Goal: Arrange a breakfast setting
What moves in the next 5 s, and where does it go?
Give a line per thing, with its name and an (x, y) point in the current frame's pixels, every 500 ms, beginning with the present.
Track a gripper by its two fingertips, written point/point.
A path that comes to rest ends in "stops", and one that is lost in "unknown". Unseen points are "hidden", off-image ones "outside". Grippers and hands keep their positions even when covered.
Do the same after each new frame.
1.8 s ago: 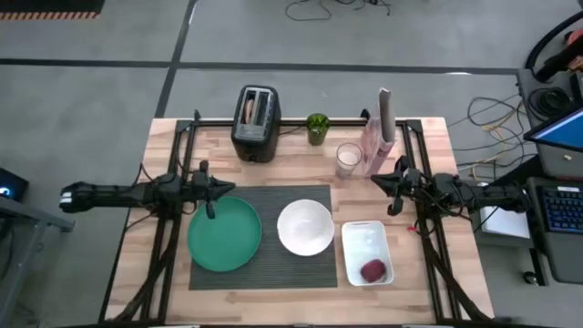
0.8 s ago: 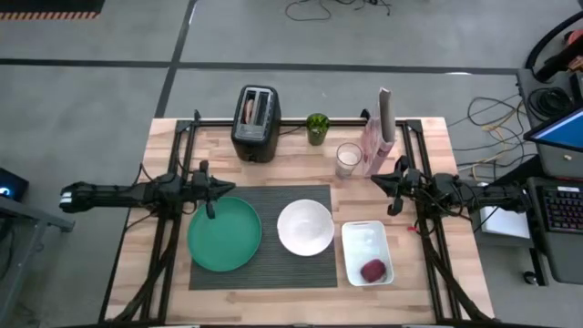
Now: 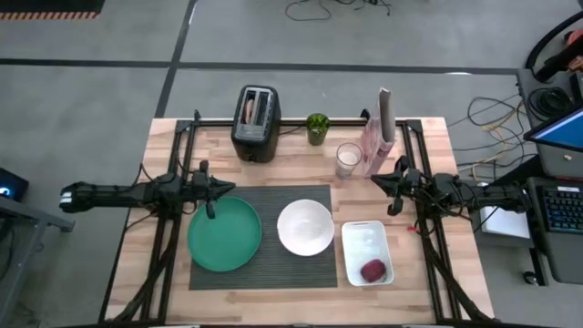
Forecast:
robot's left gripper: (236, 186)/(236, 186) (235, 181)/(235, 181) (225, 165)/(225, 165) (222, 162)/(222, 162) (251, 170)/(251, 170) (266, 185)/(266, 185) (283, 192)/(283, 192) (310, 191)/(310, 191) (334, 185)/(334, 185) (341, 185)/(341, 185) (351, 187)/(351, 187)
robot's right gripper: (372, 177)/(372, 177) (372, 177)/(372, 177) (374, 171)/(374, 171) (374, 162)/(374, 161) (361, 161)/(361, 160) (355, 176)/(355, 176) (366, 178)/(366, 178) (387, 181)/(387, 181) (383, 183)/(383, 182) (396, 177)/(396, 176) (398, 186)/(398, 185)

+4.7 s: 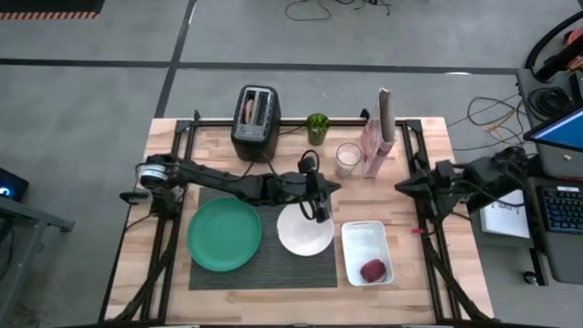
robot's left gripper: (341, 186)/(341, 186) (356, 179)/(356, 179) (362, 176)/(364, 180) (365, 153)/(375, 167) (369, 152)/(379, 166) (367, 151)/(378, 164) (369, 151)/(380, 164) (374, 147)/(385, 159) (377, 150)/(388, 162) (371, 140)/(383, 150) (367, 135)/(379, 145)
robot's right gripper: (395, 189)/(394, 188) (405, 181)/(404, 180) stops

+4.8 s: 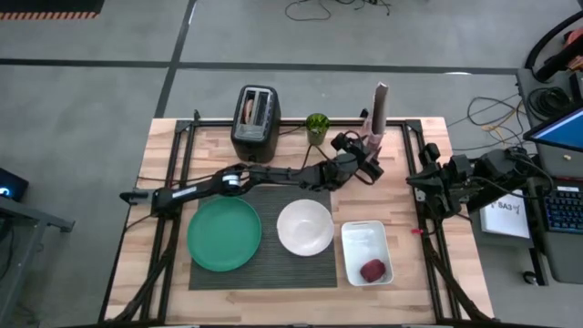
pink cereal bag: (373, 128) (373, 128) (379, 135) (383, 127) (373, 110) (349, 120) (315, 138) (277, 159) (256, 169) (257, 164) (259, 159)
robot's left gripper: (368, 135)/(380, 146) (369, 136)/(376, 142) (375, 138)/(375, 138) (379, 120)/(379, 120) (371, 101)/(371, 101) (348, 112)/(348, 112) (308, 140)/(308, 140) (254, 172)/(254, 172) (242, 167)/(242, 167) (245, 158)/(245, 158) (250, 157)/(250, 157)

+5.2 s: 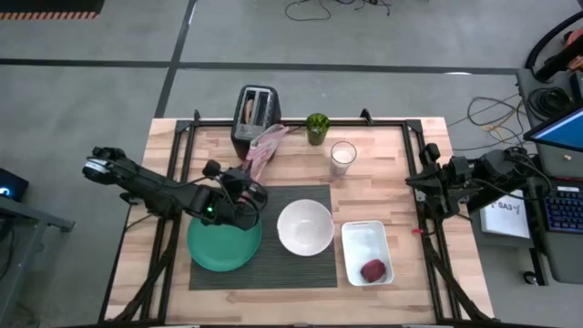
pink cereal bag: (259, 159) (255, 162) (252, 162) (250, 161) (252, 180) (242, 197) (249, 215) (262, 218) (263, 222) (262, 221) (264, 215)
robot's left gripper: (252, 159)/(252, 159) (248, 168)/(256, 174) (236, 175)/(245, 181) (240, 173)/(240, 173) (234, 188)/(234, 188) (222, 200)/(222, 200) (235, 216)/(235, 216) (254, 215)/(254, 215) (249, 221)/(249, 221) (251, 215)/(251, 215) (252, 214)/(252, 214)

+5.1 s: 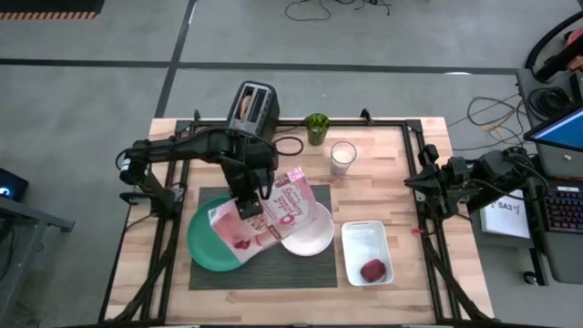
pink cereal bag: (265, 214) (264, 217) (262, 220) (261, 224) (260, 229) (260, 234) (260, 234) (261, 232) stops
robot's left gripper: (252, 213)/(252, 213) (253, 213)/(253, 213) (251, 220)/(251, 220) (245, 228)/(245, 228) (246, 227)/(246, 227) (246, 228)/(246, 228) (247, 225)/(247, 225) (246, 227)/(246, 227) (248, 226)/(248, 226) (250, 222)/(250, 222) (250, 220)/(250, 220)

